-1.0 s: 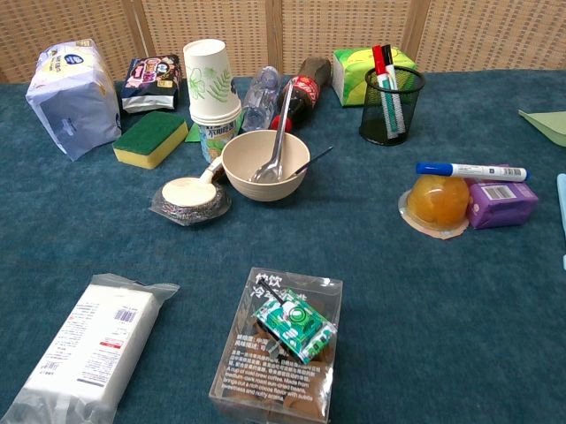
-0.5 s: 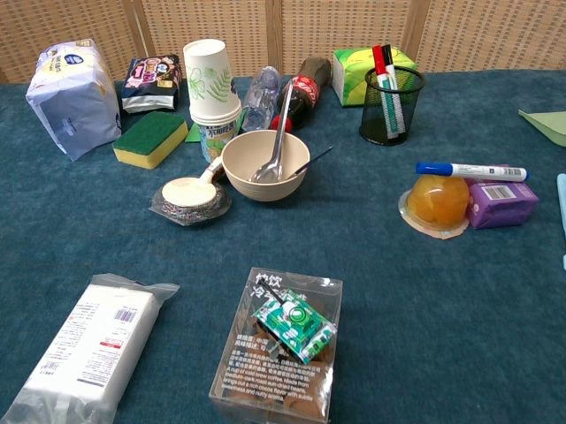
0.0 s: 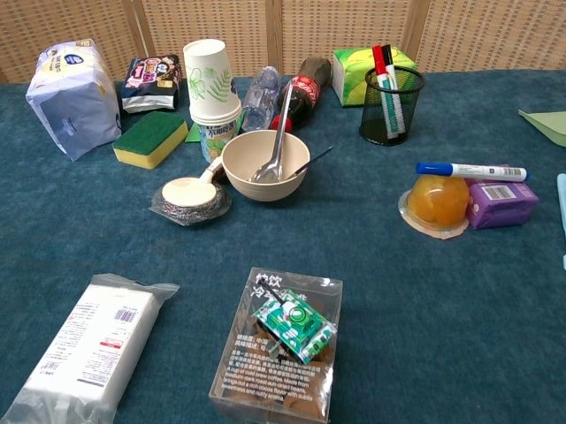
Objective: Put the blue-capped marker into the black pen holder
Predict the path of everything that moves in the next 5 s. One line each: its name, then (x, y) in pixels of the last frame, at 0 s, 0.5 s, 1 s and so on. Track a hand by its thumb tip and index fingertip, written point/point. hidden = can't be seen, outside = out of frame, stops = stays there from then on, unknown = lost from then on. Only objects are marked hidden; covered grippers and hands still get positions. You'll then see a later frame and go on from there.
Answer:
blue-capped marker: (472, 171) (472, 171) (472, 171) (472, 171) (472, 171) (479, 172) (485, 145) hidden hidden hidden (366, 0)
five-fingered robot hand: outside (523, 158)/(506, 109) (478, 174)/(466, 136) (464, 183)/(458, 156) (467, 182)/(466, 168) (467, 179)/(474, 166) (473, 154)/(481, 139) outside outside outside outside

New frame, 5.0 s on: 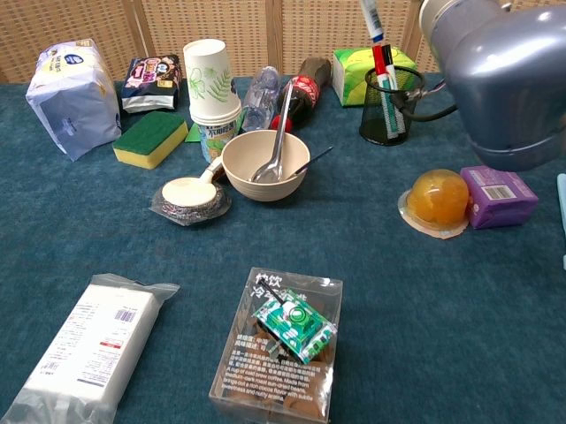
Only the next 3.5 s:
blue-capped marker: (366, 0) (363, 10) (373, 14) (380, 39) (383, 72) (383, 95) stops
five-fingered robot hand: outside (350, 5)/(365, 3) (360, 8)/(372, 5) (365, 21)/(379, 17) (374, 29)/(384, 18) (402, 1)/(414, 0) outside outside

